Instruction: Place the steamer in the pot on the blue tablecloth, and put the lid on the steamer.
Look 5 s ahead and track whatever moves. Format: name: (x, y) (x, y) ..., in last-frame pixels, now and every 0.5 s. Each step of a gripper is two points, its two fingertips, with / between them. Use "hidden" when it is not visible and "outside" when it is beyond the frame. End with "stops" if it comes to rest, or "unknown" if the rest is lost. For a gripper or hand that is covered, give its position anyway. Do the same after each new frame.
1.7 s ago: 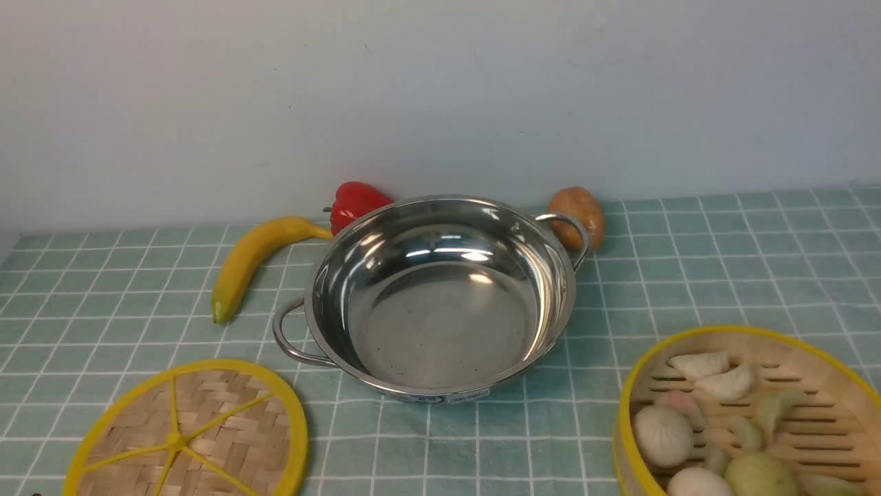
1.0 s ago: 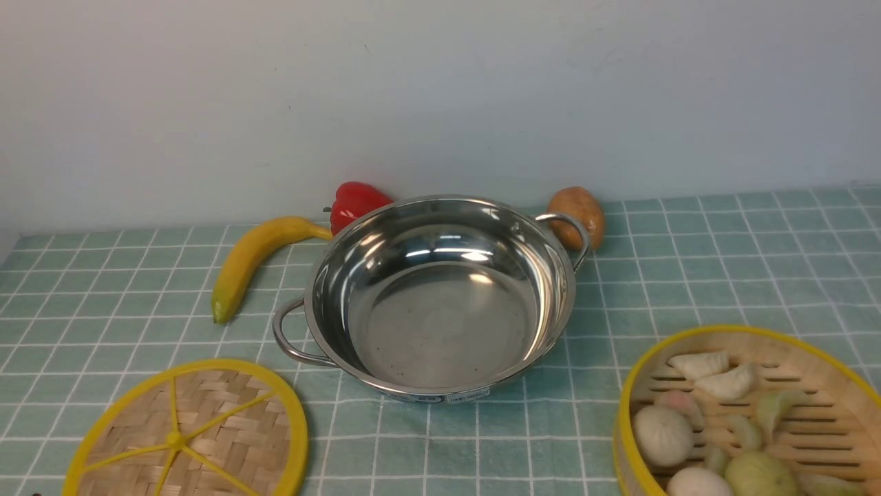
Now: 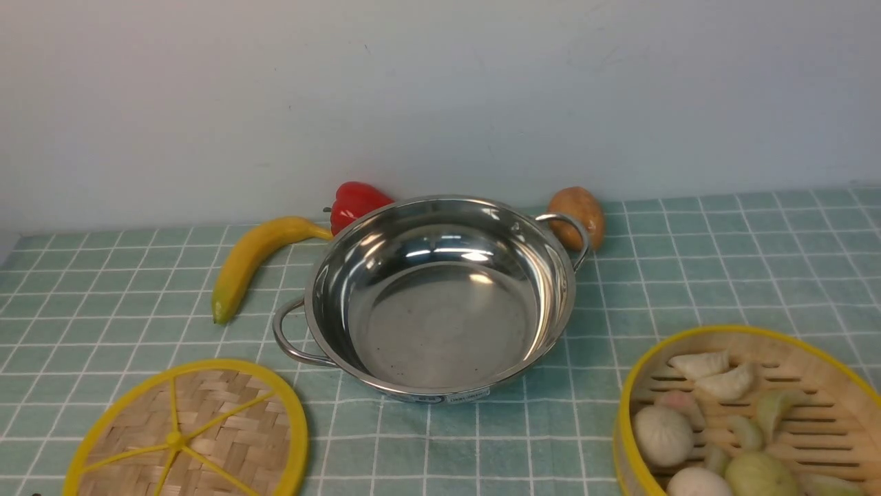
bamboo steamer with dumplings: (756, 434) (756, 434) (756, 434) (756, 434) (756, 434) (756, 434) (756, 434) (756, 434) (756, 434) (764, 435) (762, 413)
robot's right gripper: outside outside outside outside outside/(804, 468) outside outside outside outside outside outside

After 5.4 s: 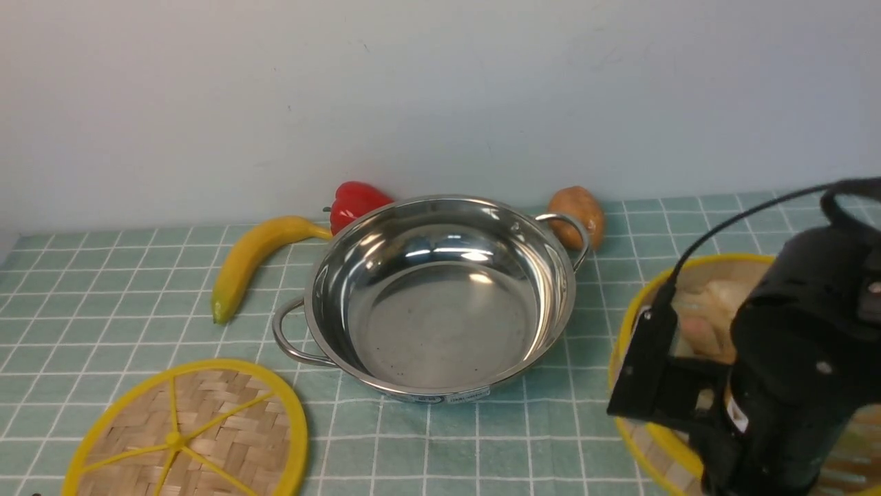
bamboo steamer with dumplings: (754, 383) (698, 236) (513, 189) (479, 228) (450, 261) (444, 272) (440, 286) (440, 291) (439, 296) stops
robot's right gripper: outside (668, 357)/(671, 348) (494, 291)/(496, 283) (453, 344)/(454, 336) (457, 356)/(458, 348) (450, 365)/(450, 357) (451, 377)/(451, 370) (452, 379)/(452, 355) (453, 367)/(453, 335) (396, 279)/(404, 246) (396, 173)/(396, 173)

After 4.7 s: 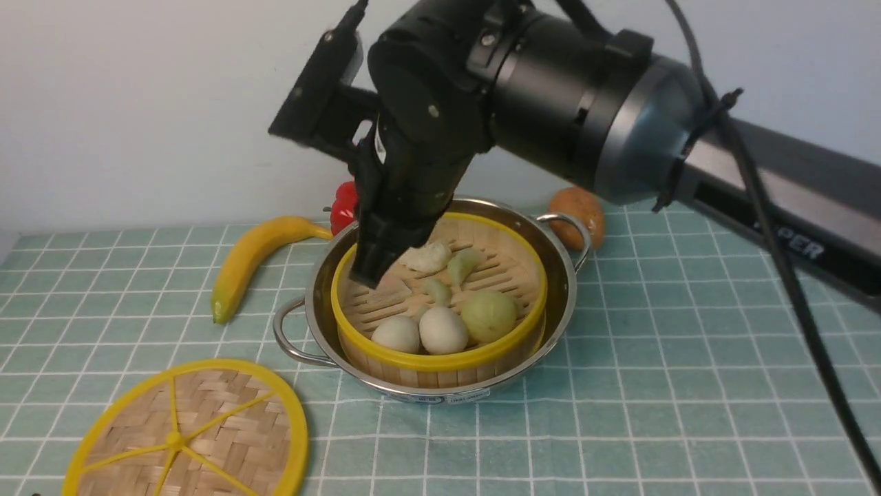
robot's left gripper: outside outside outside outside outside outside outside outside (6, 451)/(41, 446) (72, 435)/(104, 434) outside
robot's right gripper: (389, 236)/(398, 218) (414, 115)/(414, 115) (454, 37)/(456, 36) outside outside outside outside stops

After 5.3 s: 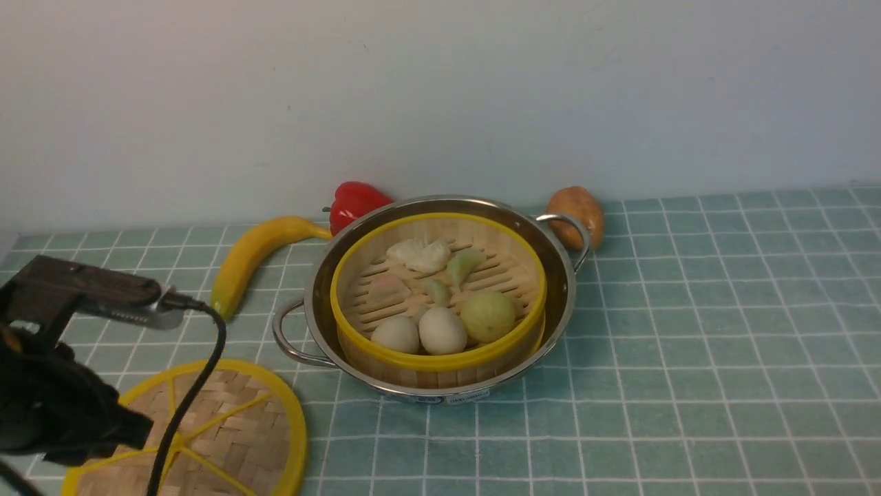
yellow-rimmed woven bamboo lid: (184, 449) (184, 450) (189, 434) (221, 314) (263, 236) (327, 241) (390, 247) (430, 251) (445, 250) (442, 247) (431, 256)
robot's left gripper: (65, 443)/(98, 450) (154, 422)/(182, 426) (172, 445)/(189, 447) (78, 372)/(92, 377) (303, 183)/(311, 193) (393, 223)/(399, 233) (396, 222)/(401, 233) (419, 234)/(423, 244) (439, 220)/(443, 231) (435, 193)/(439, 204) (422, 226)/(426, 237)

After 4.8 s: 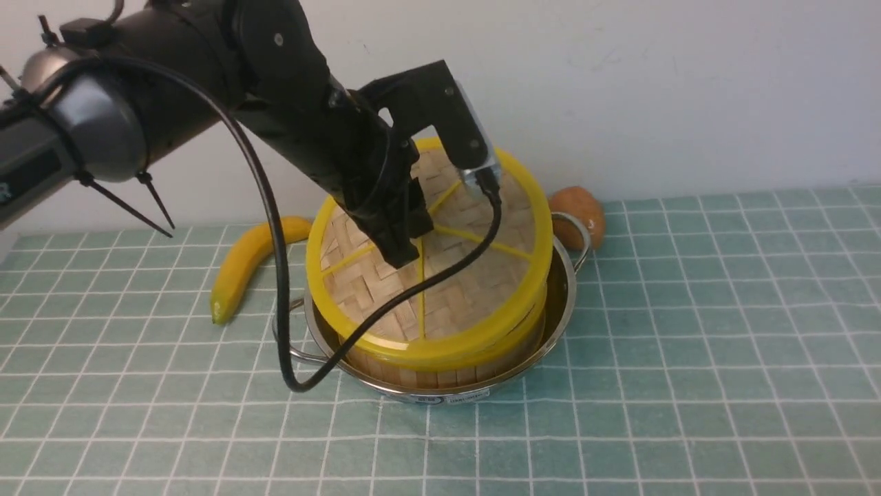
yellow-rimmed woven bamboo lid: (429, 252) (434, 263) (435, 270) (437, 278) stops
robot's left gripper: (417, 215)/(421, 226) (426, 231)/(430, 241) (427, 229)/(431, 240) (435, 244)/(438, 254) (439, 244)/(442, 254) (428, 209)/(441, 246) (385, 33)/(414, 67) (387, 22)/(403, 37) (131, 208)/(158, 217) (23, 455)/(61, 458) outside

